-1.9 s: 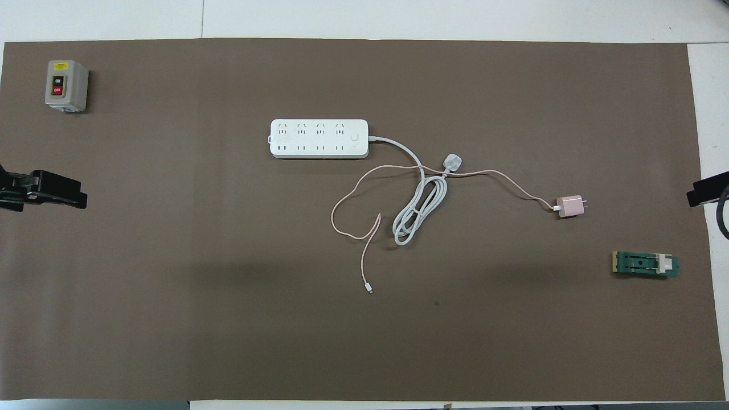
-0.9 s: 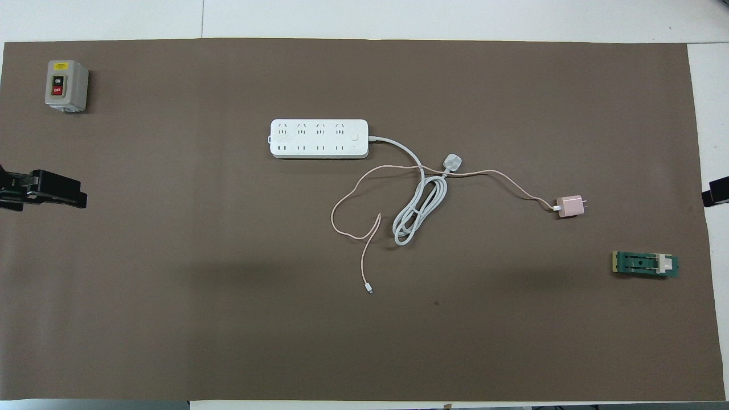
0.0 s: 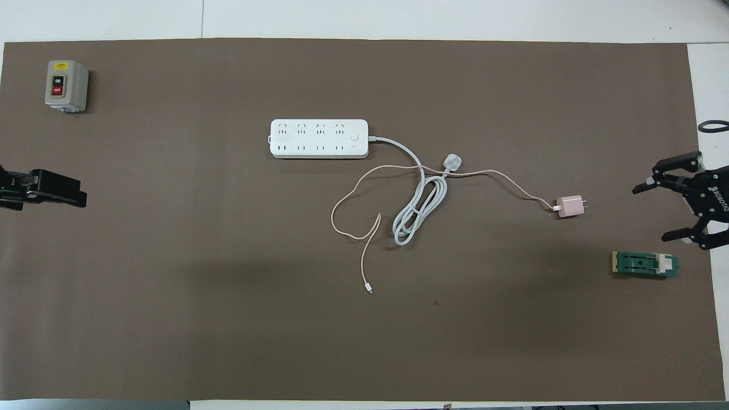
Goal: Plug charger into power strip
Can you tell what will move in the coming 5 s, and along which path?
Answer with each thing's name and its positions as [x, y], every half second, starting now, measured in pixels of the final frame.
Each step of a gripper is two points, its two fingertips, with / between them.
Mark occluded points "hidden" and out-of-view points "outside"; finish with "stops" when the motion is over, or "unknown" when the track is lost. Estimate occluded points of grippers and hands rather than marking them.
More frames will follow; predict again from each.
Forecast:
pink charger with cable: [571, 206] [571, 206] [571, 206] [571, 206] [571, 206] [571, 206] [571, 201] [541, 189] [508, 177] [448, 164] [374, 177]
robot's left gripper: [79, 200]/[19, 203] [80, 200]/[20, 203] [81, 200]/[21, 203] [85, 199]/[25, 202] [84, 191]/[24, 195] [94, 181]/[40, 189] [143, 176]/[110, 188] [205, 174]/[196, 187] [244, 177]/[248, 193] [278, 177]/[285, 189] [289, 172]/[298, 186]
robot's right gripper: [665, 234]/[636, 191] [613, 234]/[602, 189] [585, 233]/[576, 192] [580, 228]/[574, 189] [573, 220]/[568, 181] [566, 218]/[562, 185] [564, 211]/[561, 191] [552, 206]/[549, 185] [506, 190]/[503, 168] [439, 178]/[438, 154] [362, 194]/[361, 168]

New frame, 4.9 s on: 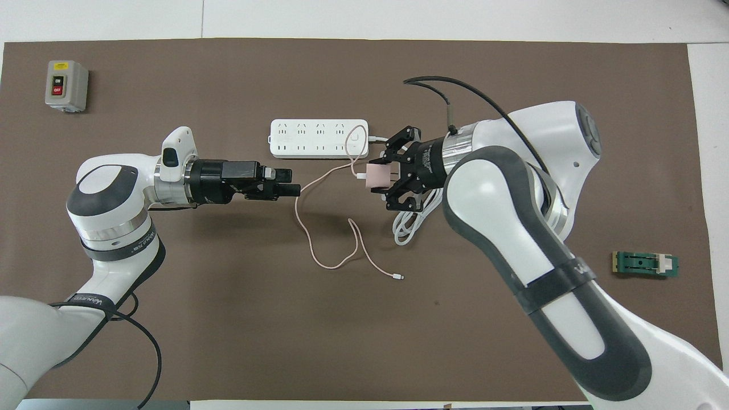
pink charger with cable: [379, 175] [354, 182] [331, 188] [331, 188] [331, 188] [330, 187] [329, 187] [329, 187] [329, 187] [324, 179] [265, 157]
robot's left gripper: [289, 175]/[298, 188] [288, 167]/[297, 181] [292, 168]/[299, 181] [309, 176]/[313, 187] [320, 183]/[323, 193] [320, 183]/[322, 192] [319, 180]/[320, 189] [319, 178]/[321, 187] [327, 182]/[327, 186] [326, 180]/[326, 183] [271, 146]/[269, 154]
robot's right gripper: [373, 191]/[372, 165] [331, 201]/[330, 175] [327, 203]/[326, 177] [326, 203]/[326, 177] [326, 203]/[326, 177] [326, 203]/[325, 177] [324, 202]/[324, 175] [324, 202]/[324, 175] [324, 202]/[324, 175] [325, 205]/[325, 171] [329, 209]/[329, 159]

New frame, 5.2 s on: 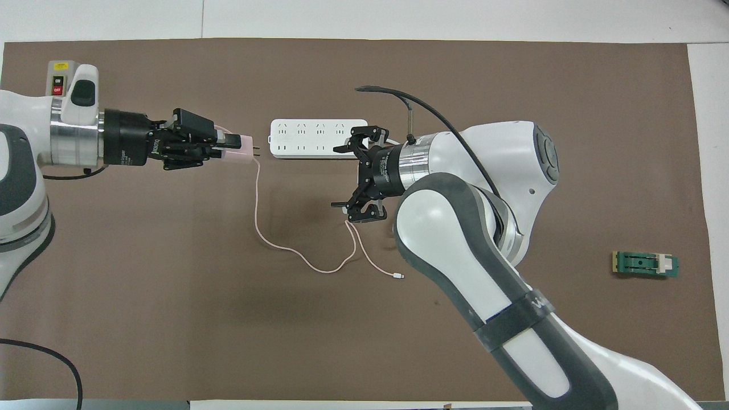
pink charger with cable: [238, 148] [172, 167] [135, 171] [153, 162] [178, 154] [227, 142] [258, 128] [268, 126] [273, 128] [277, 132] [279, 138]
robot's left gripper: [239, 141]/[235, 150] [172, 161]/[160, 168] [139, 164]/[125, 172] [152, 152]/[138, 163] [166, 145]/[157, 161] [236, 140]/[232, 155] [255, 119]/[254, 133] [264, 122]/[264, 135] [268, 120]/[269, 133] [273, 126]/[273, 139] [274, 133]/[275, 146]
robot's right gripper: [335, 203]/[336, 153] [391, 172]/[395, 119] [472, 180]/[470, 124] [571, 205]/[545, 155] [642, 200]/[592, 177] [715, 190]/[654, 188] outside/[680, 182] outside/[682, 181] outside/[679, 186] stops

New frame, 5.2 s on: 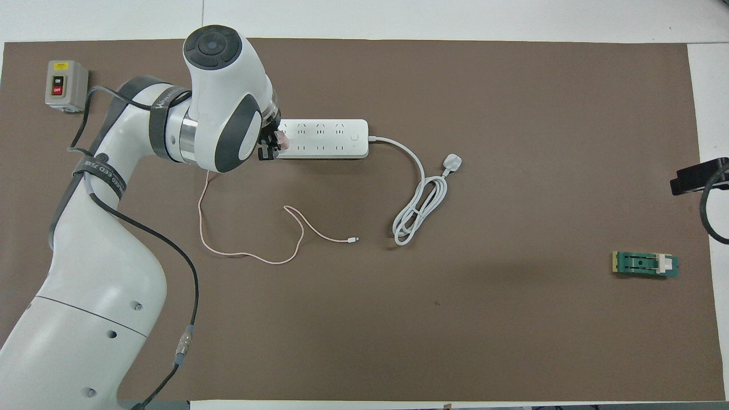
robot's left gripper: [274, 134]/[275, 146] [275, 134]/[275, 147] [276, 136]/[277, 149] [277, 137]/[277, 150] [277, 137]/[278, 150] [278, 138]/[278, 151] [278, 138]/[278, 151] [270, 120]/[268, 155] [222, 99]/[210, 144] [135, 103]/[102, 143] [63, 122]/[13, 148]

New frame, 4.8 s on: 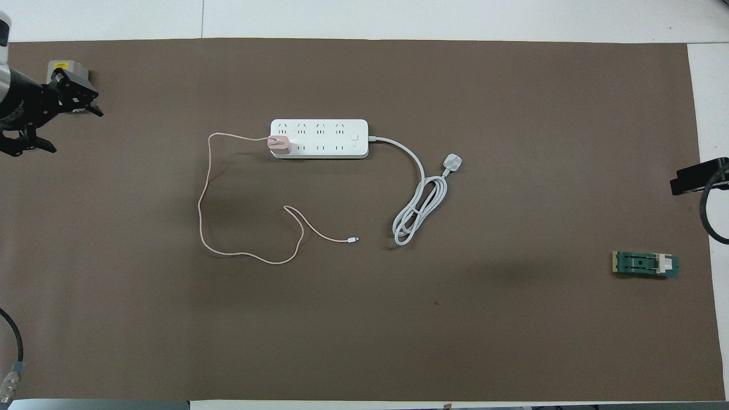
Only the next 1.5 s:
robot's left gripper: [94, 112]/[50, 145] [45, 133]/outside [32, 167]/outside [43, 173]/outside

